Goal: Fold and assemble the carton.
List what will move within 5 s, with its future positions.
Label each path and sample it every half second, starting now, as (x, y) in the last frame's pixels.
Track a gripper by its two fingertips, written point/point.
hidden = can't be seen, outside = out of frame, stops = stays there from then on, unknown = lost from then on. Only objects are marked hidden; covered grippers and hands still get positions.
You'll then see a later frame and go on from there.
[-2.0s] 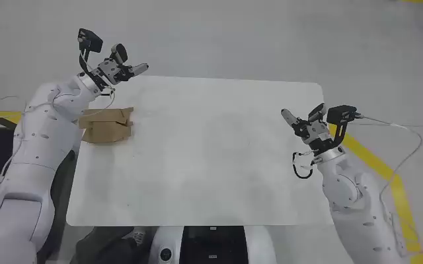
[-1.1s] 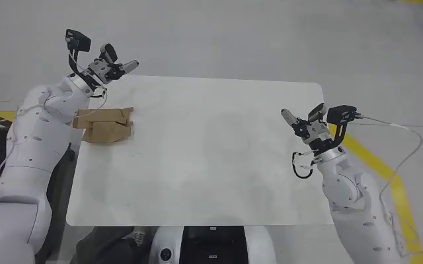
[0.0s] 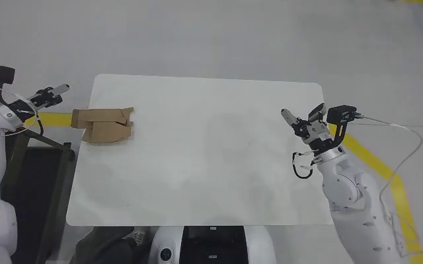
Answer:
brown cardboard carton: (105, 125) (105, 125) (105, 125) (105, 125) (105, 123) (106, 119) (106, 112) (123, 103) (143, 104) (164, 114) (167, 119)
robot's left gripper: (57, 93)/(67, 86) (58, 93)/(68, 86) (53, 113)/(65, 96) (63, 125)/(78, 106) (67, 126)/(80, 106) (76, 118)/(78, 115) (71, 102)/(71, 101) (86, 80)/(86, 80) (119, 75)/(119, 75) (137, 79)/(137, 79) (143, 84)/(143, 84)

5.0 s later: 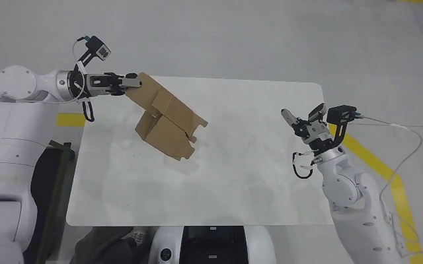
robot's right gripper: (281, 112)/(313, 105) (277, 114)/(305, 107) (247, 146)/(249, 133) (236, 152)/(221, 141) (231, 152)/(219, 141) (208, 154)/(196, 147) (207, 160)/(185, 153) (217, 163)/(190, 153) (216, 155)/(188, 151) (200, 153)/(178, 151) (186, 148)/(177, 148)

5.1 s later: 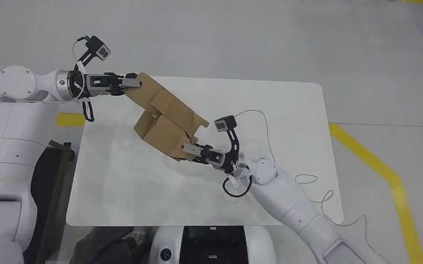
brown cardboard carton: (167, 119) (167, 119) (172, 125) (182, 138) (189, 143) (192, 138) (192, 137) (186, 137) (183, 139) (180, 138) (174, 135)
robot's left gripper: (143, 84)/(143, 84) (143, 84)/(143, 84) (143, 88)/(136, 79) (140, 89)/(131, 77) (140, 89)/(131, 77) (141, 89)/(131, 77) (154, 114)/(145, 106) (159, 129)/(154, 122) (161, 136)/(160, 128) (163, 139)/(160, 130) (166, 135)/(155, 119)
robot's right gripper: (184, 147)/(177, 147) (180, 144)/(179, 144) (183, 142)/(183, 142) (194, 152)/(194, 152) (204, 154)/(204, 154) (204, 153)/(204, 153) (202, 150)/(202, 150) (198, 148)/(198, 149) (191, 151)/(191, 151) (190, 149)/(190, 150) (186, 147)/(186, 147)

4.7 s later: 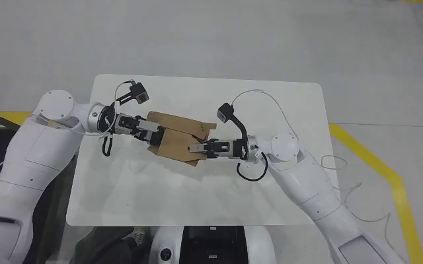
brown cardboard carton: (179, 137) (171, 133) (171, 134) (170, 134) (169, 133) (170, 131) (171, 130) (171, 130) (171, 131) (171, 131) (174, 135)
robot's left gripper: (163, 138)/(158, 127) (168, 138)/(159, 124) (169, 140)/(162, 130) (171, 140)/(170, 137) (170, 137)/(170, 136) (170, 133)/(170, 133) (171, 134)/(171, 134) (177, 136)/(177, 136) (174, 136)/(174, 135) (173, 133)/(173, 133) (175, 138)/(175, 138)
robot's right gripper: (188, 149)/(188, 149) (186, 142)/(186, 142) (187, 138)/(187, 138) (188, 138)/(188, 138) (189, 135)/(188, 140) (206, 130)/(196, 140) (213, 130)/(199, 137) (197, 132)/(185, 137) (199, 128)/(188, 133) (206, 132)/(192, 137) (213, 122)/(198, 130)

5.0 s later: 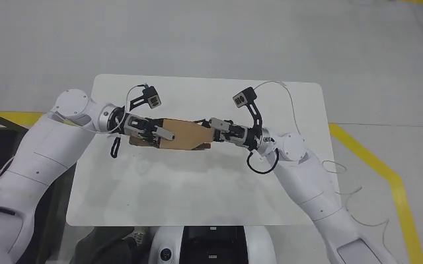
brown cardboard carton: (174, 135) (176, 143) (177, 151) (175, 147) (172, 139) (169, 129) (169, 126) (169, 123) (169, 119) (166, 115) (169, 119)
robot's left gripper: (175, 138)/(175, 138) (177, 149)/(177, 149) (178, 156)/(178, 156) (177, 157)/(177, 157) (170, 138)/(169, 138) (170, 133)/(170, 133) (171, 125)/(171, 125) (170, 121)/(170, 121) (169, 118)/(169, 118) (165, 119)/(165, 119) (162, 111)/(162, 111)
robot's right gripper: (213, 122)/(198, 130) (219, 122)/(202, 128) (216, 129)/(198, 133) (210, 132)/(192, 138) (227, 120)/(204, 128) (214, 135)/(192, 142) (204, 145)/(183, 151) (205, 148)/(181, 155) (192, 145)/(172, 153) (197, 142)/(176, 147) (218, 136)/(208, 142)

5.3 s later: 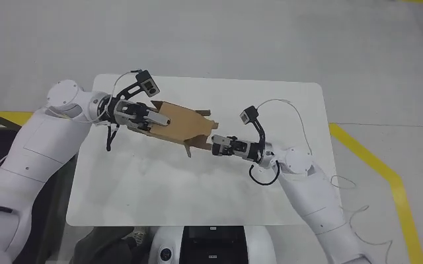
brown cardboard carton: (175, 125) (180, 133) (180, 135) (178, 136) (177, 137) (178, 145) (176, 141) (173, 133) (170, 118) (171, 119) (173, 124)
robot's left gripper: (171, 123)/(171, 123) (180, 132)/(180, 131) (183, 133)/(183, 133) (183, 134)/(183, 134) (180, 133)/(180, 133) (182, 142)/(181, 142) (181, 140)/(181, 139) (173, 125)/(173, 125) (172, 111)/(172, 111) (175, 114)/(175, 113) (178, 122)/(178, 121)
robot's right gripper: (214, 138)/(211, 145) (210, 143)/(205, 148) (199, 146)/(198, 150) (196, 145)/(196, 149) (227, 143)/(215, 137) (232, 151)/(209, 137) (216, 163)/(192, 151) (234, 151)/(203, 143) (218, 170)/(184, 160) (215, 155)/(189, 143) (226, 142)/(198, 133)

